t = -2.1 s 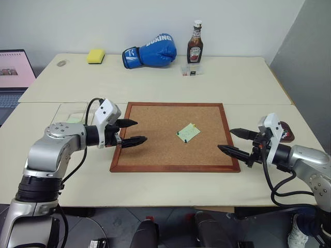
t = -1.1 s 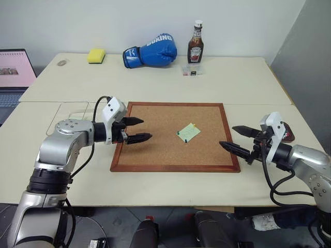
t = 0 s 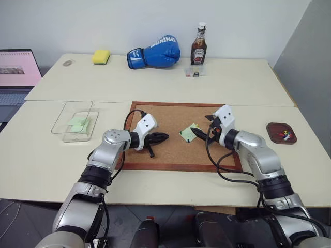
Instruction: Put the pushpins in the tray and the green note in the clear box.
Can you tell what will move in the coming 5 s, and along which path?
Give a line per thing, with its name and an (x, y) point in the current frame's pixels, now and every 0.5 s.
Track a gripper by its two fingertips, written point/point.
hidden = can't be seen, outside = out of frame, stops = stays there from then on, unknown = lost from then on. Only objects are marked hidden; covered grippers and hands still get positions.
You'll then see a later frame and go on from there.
yellow pushpin: (197, 125) (195, 126) (194, 126) (194, 127) (198, 120) hidden hidden hidden hidden (273, 126) (272, 126)
right gripper: (205, 116)/(190, 128) (198, 118)/(185, 128) (195, 122)/(190, 127) (193, 125)/(192, 127) (196, 118)/(195, 119) (262, 107)/(261, 109) (279, 121)/(278, 122) (273, 122)/(270, 124) (268, 121)/(259, 127) (227, 121)/(216, 135) (193, 133)/(183, 151)

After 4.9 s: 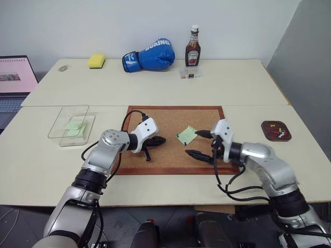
blue pushpin: (185, 144) (185, 144) (185, 144) hidden hidden hidden hidden hidden hidden (259, 134) hidden
right gripper: (194, 132)/(185, 150) (186, 135)/(176, 151) (180, 140)/(176, 146) (191, 134)/(189, 137) (205, 124)/(204, 127) (218, 115)/(218, 117) (265, 117)/(264, 118) (270, 122)/(267, 124) (275, 119)/(266, 125) (273, 115)/(257, 125) (219, 112)/(205, 125)

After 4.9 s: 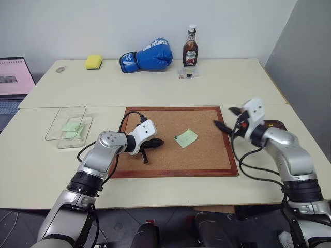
left gripper: (164, 141)/(164, 143) (163, 142)/(163, 143) (162, 142)/(162, 143) (161, 142)/(161, 143) (161, 142)/(161, 144) (163, 141)/(164, 143) (171, 135)/(175, 142) (191, 132)/(197, 145) (211, 128)/(218, 149) (214, 126)/(222, 149) (191, 123)/(200, 143)
right gripper: (228, 109)/(213, 121) (184, 126)/(174, 142) (173, 132)/(166, 143) (171, 135)/(169, 139) (173, 127)/(172, 129) (182, 116)/(182, 118) (201, 112)/(200, 113) (233, 115)/(232, 117) (265, 119)/(264, 120) (281, 116)/(273, 119) (273, 110)/(255, 115)

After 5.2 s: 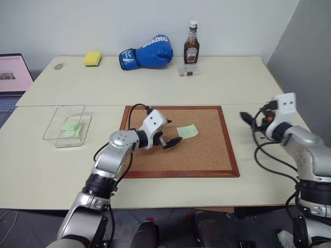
green paper note: (187, 132) (188, 132) (188, 132) (183, 132) (178, 131) (174, 130) (173, 130) (172, 130) (151, 120) (92, 103) (68, 114)
left gripper: (172, 121)/(183, 138) (162, 129)/(174, 144) (158, 129)/(170, 144) (162, 127)/(174, 140) (168, 125)/(178, 135) (169, 126)/(181, 132) (173, 128)/(179, 131) (175, 129)/(177, 131) (153, 119)/(155, 120) (92, 102)/(94, 103) (63, 106)/(65, 107)
right gripper: (260, 107)/(240, 113) (213, 125)/(197, 133) (197, 127)/(185, 133) (190, 125)/(182, 130) (183, 122)/(180, 125) (179, 120)/(178, 122) (178, 120)/(177, 122) (181, 119)/(176, 123) (180, 112)/(169, 124) (165, 105)/(154, 123) (163, 103)/(151, 121)

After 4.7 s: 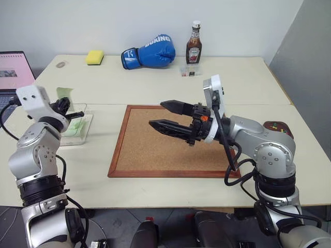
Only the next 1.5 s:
green paper note: (65, 99) (70, 125) (73, 125) (73, 125)
left gripper: (65, 98)/(67, 99) (62, 112)/(64, 113) (89, 111)/(105, 113) (117, 118)/(143, 119)
right gripper: (160, 104)/(148, 122) (165, 103)/(153, 119) (201, 107)/(183, 118) (228, 115)/(205, 123)

